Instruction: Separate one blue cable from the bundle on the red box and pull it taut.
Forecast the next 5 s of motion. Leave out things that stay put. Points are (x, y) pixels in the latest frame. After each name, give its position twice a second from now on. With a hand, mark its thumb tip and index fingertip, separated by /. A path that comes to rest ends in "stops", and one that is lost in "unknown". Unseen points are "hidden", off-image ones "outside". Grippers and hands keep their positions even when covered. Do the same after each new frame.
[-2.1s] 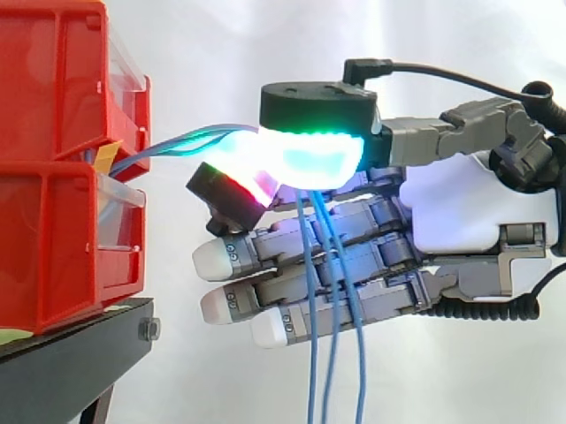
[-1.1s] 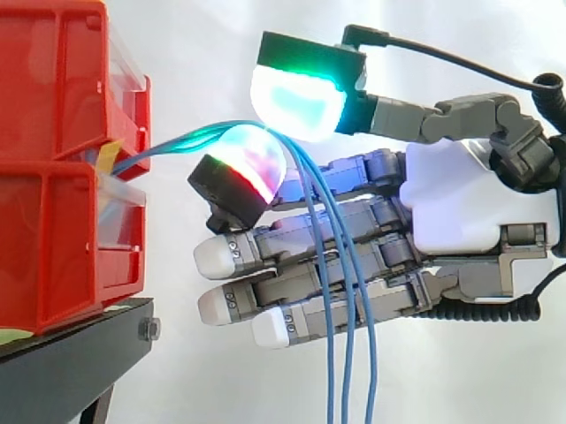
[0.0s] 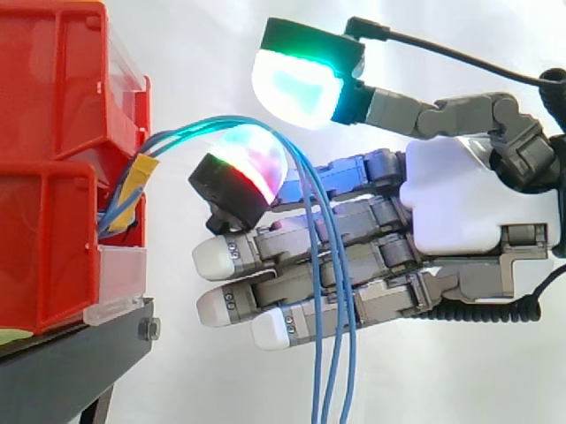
blue cable: (317, 181) (319, 184) (302, 187) (290, 182) (292, 172) (295, 164) (296, 164) (319, 175) (319, 176) (320, 179) (315, 191)
blue cable: (313, 185) (315, 189) (298, 190) (286, 187) (290, 178) (297, 172) (300, 172) (318, 181) (319, 183) (320, 185) (316, 198)
blue cable with small yellow band: (305, 188) (302, 191) (291, 193) (281, 190) (286, 183) (299, 178) (303, 178) (315, 185) (316, 186) (311, 188) (313, 203)
robot hand with glowing fingertips: (276, 101)/(260, 143) (275, 116)/(260, 146) (275, 130)/(255, 148) (280, 155)/(249, 148) (279, 150)/(250, 145) (274, 128)/(253, 142) (272, 124)/(254, 141) (276, 97)/(260, 141) (277, 98)/(260, 144) (274, 116)/(261, 147) (276, 133)/(264, 169)

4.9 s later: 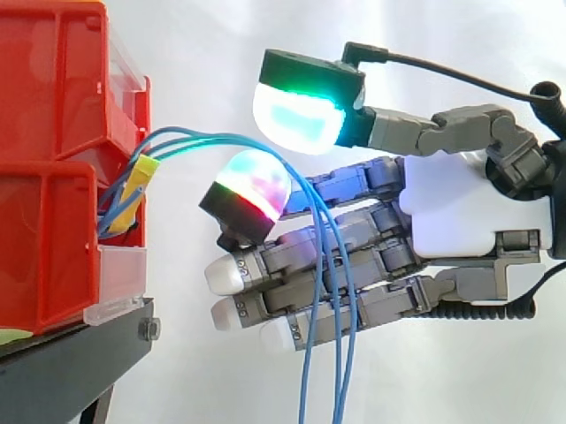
blue cable: (314, 190) (318, 193) (333, 174) (336, 171) (336, 172) (337, 173) (331, 172) (342, 170) (332, 172) (343, 174) (338, 173)
blue cable: (316, 198) (319, 201) (334, 180) stops
blue cable with small yellow band: (312, 202) (318, 205) (313, 183) (314, 188) (181, 287) (182, 287) (175, 287) stops
yellow tape strip: (134, 193) (135, 194) (134, 193) (136, 195) (139, 213) stops
robot hand with glowing fingertips: (276, 130)/(264, 168) (278, 144)/(268, 172) (284, 121)/(273, 146) (288, 140)/(271, 141) (292, 126)/(272, 141) (285, 101)/(272, 141) (284, 116)/(272, 142) (286, 104)/(272, 140) (284, 122)/(272, 140) (289, 135)/(271, 140) (285, 100)/(272, 141)

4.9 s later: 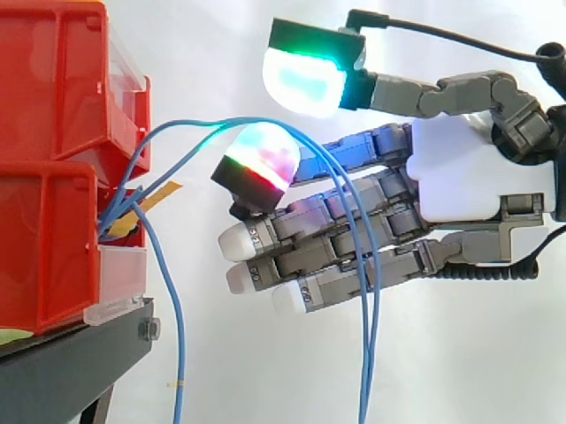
blue cable: (341, 172) (327, 175) (328, 175) (330, 175) (331, 176) (332, 177) stops
blue cable: (337, 183) (325, 181) (255, 224) (185, 266) (116, 309) stops
blue cable with small yellow band: (172, 288) (173, 288) (160, 297) (146, 305) (133, 314) stops
yellow tape strip: (142, 210) (143, 215) (144, 218) (146, 222) stops
robot hand with glowing fingertips: (285, 94)/(272, 140) (285, 125)/(272, 141) (284, 124)/(272, 142) (284, 122)/(273, 142) (283, 121)/(274, 142) (283, 124)/(274, 145) (284, 127)/(274, 149) (284, 126)/(274, 149) (285, 125)/(275, 149) (285, 114)/(275, 149) (284, 118)/(275, 149)

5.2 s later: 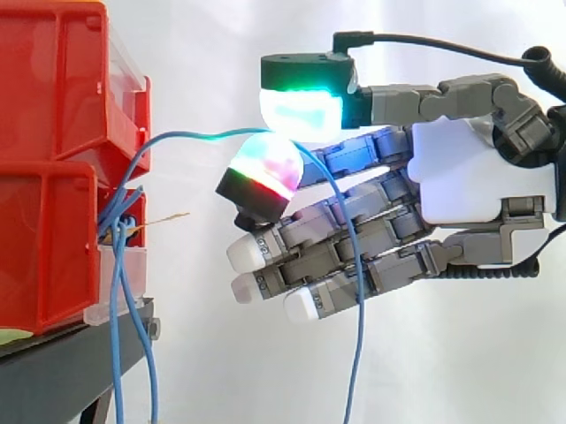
blue cable: (331, 178) (333, 193) (340, 179) (342, 178) (344, 176) (349, 172) (343, 179) (364, 187) (353, 183) (355, 179) (355, 186)
robot hand with glowing fingertips: (283, 125)/(275, 149) (285, 125)/(275, 148) (285, 97)/(274, 148) (286, 96)/(276, 146) (287, 94)/(277, 144) (287, 110)/(279, 140) (287, 116)/(279, 140) (290, 119)/(279, 140) (290, 117)/(279, 139) (287, 102)/(279, 139) (287, 110)/(280, 137)

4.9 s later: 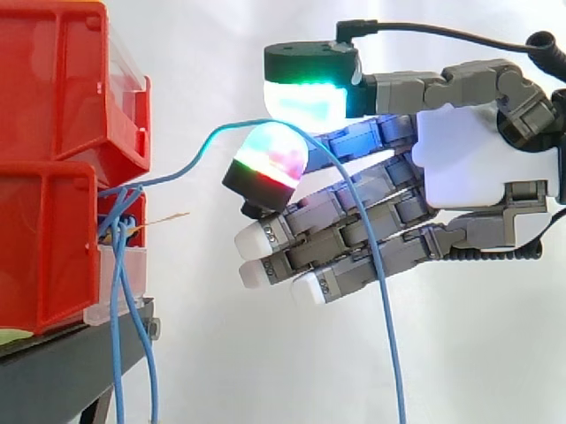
blue cable: (353, 188) (362, 177) (357, 168) (370, 171) (345, 175) (331, 201) (318, 227) (318, 236) stops
robot hand with glowing fingertips: (287, 116)/(279, 139) (291, 89)/(281, 129) (291, 87)/(284, 122) (292, 69)/(285, 122) (291, 99)/(288, 127) (315, 160)/(311, 184) (338, 221)/(333, 241) (345, 237)/(341, 256) stops

